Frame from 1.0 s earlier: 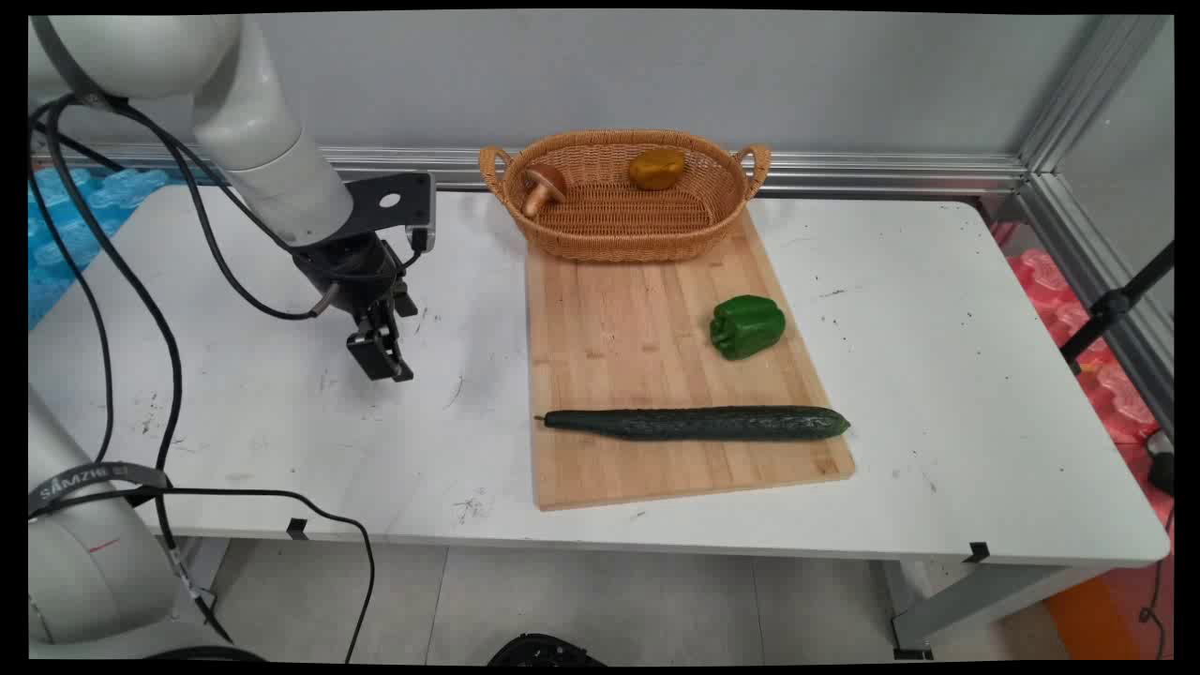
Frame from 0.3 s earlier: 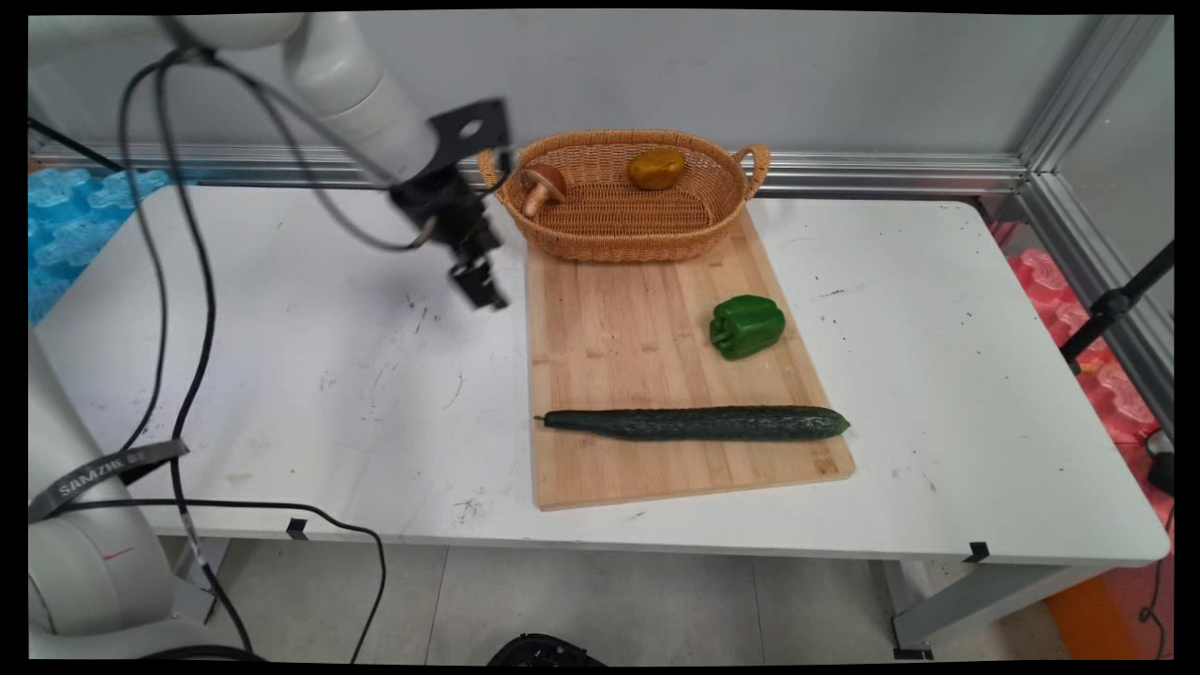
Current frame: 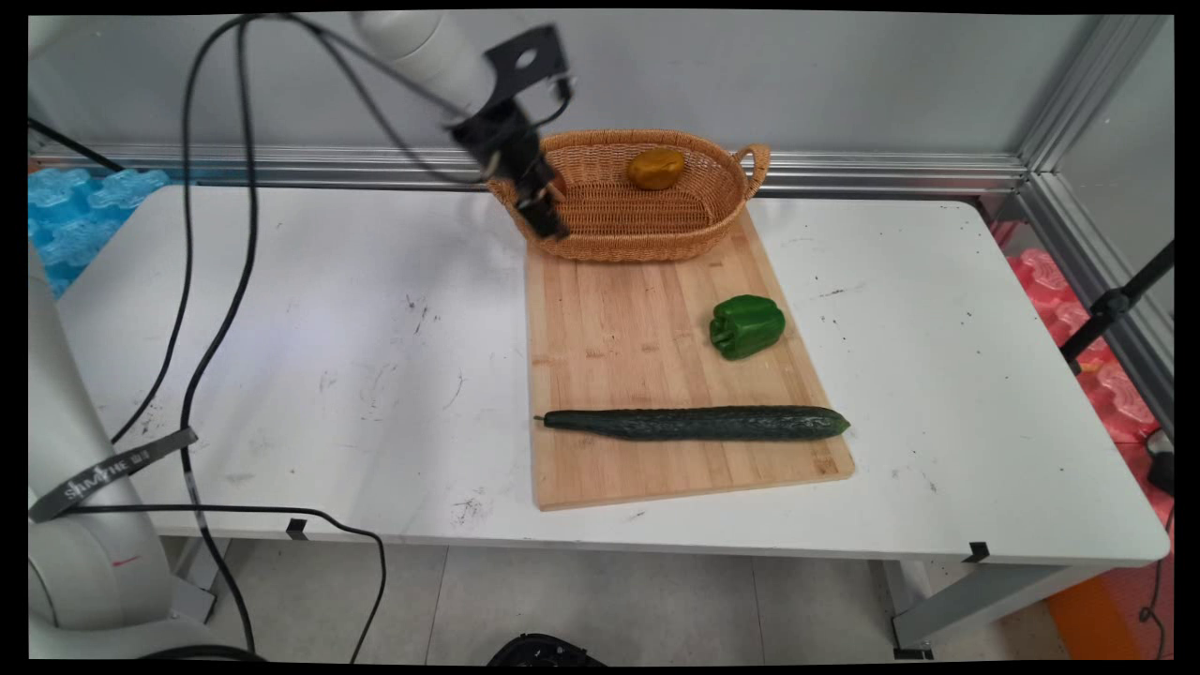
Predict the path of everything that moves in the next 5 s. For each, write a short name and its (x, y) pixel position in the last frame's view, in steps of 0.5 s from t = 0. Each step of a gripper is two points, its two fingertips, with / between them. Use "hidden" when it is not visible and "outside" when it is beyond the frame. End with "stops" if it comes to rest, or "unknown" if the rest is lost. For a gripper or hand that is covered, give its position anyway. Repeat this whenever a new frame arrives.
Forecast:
yellow-brown potato: (656, 169) (656, 169) (656, 169) (656, 169) (656, 169) (659, 169) (670, 169) (694, 165) (712, 176) (684, 233) (640, 295)
robot gripper: (563, 234)/(557, 178) (611, 179)/(600, 123) (637, 171)/(628, 118) (651, 173)/(643, 123) (659, 181)/(652, 133) (667, 186)/(660, 147) (678, 187)/(670, 153) (701, 183)/(694, 150) (720, 197)/(714, 160) (692, 255)/(689, 216) (646, 319)/(644, 279)

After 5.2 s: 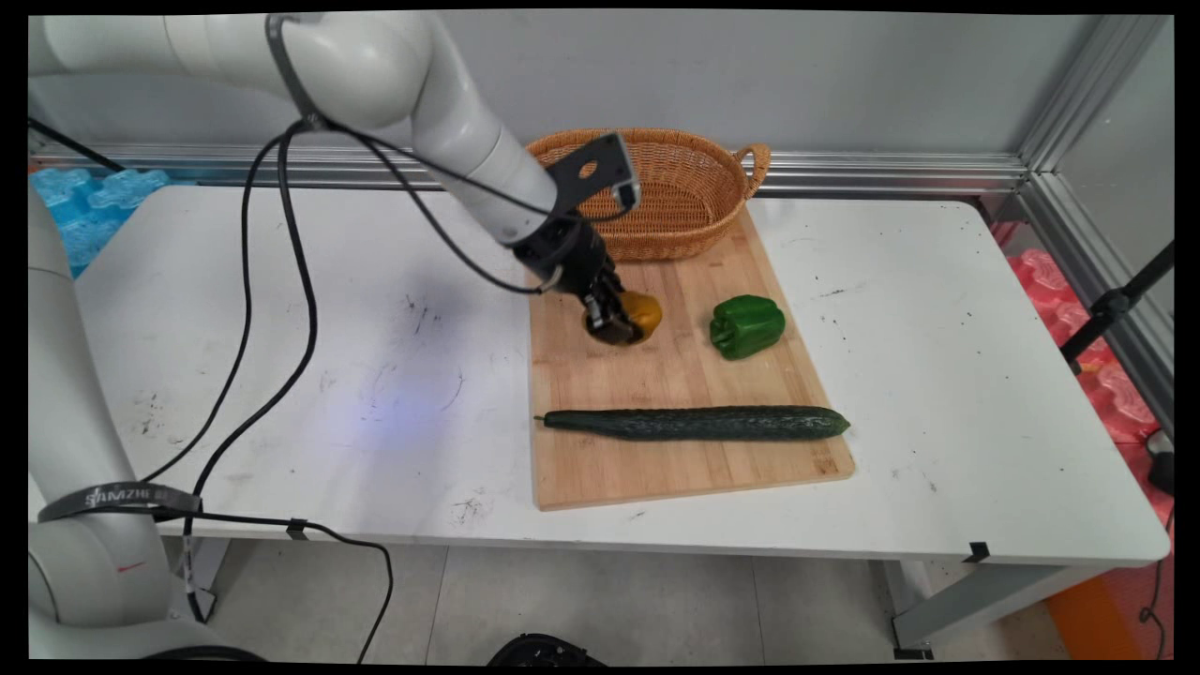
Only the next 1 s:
yellow-brown potato: (624, 317) (613, 338) (607, 343)
robot gripper: (630, 341)/(628, 302) (619, 361)/(616, 320) (619, 375)/(609, 313)

